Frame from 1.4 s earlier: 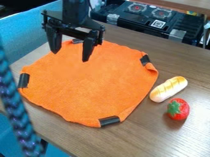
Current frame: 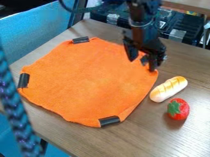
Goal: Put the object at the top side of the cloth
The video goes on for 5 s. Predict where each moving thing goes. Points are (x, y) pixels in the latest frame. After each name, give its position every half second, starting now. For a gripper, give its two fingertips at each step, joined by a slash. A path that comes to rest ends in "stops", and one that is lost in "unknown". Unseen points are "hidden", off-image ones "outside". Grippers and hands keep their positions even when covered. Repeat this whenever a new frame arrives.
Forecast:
toy bread loaf: (169, 89) (169, 89) (168, 89) (165, 87) (158, 78) (146, 66) (121, 62) (131, 63) (126, 63) (122, 64) (119, 68)
black robot gripper: (132, 61)/(151, 72) (148, 68)/(169, 80) (152, 79)/(172, 92) (152, 86)/(169, 97) (146, 79)/(162, 86) (133, 69)/(150, 71) (113, 68)/(131, 68) (122, 70)/(140, 69) (118, 69)/(134, 68) (111, 66)/(130, 64) (104, 60)/(126, 58)

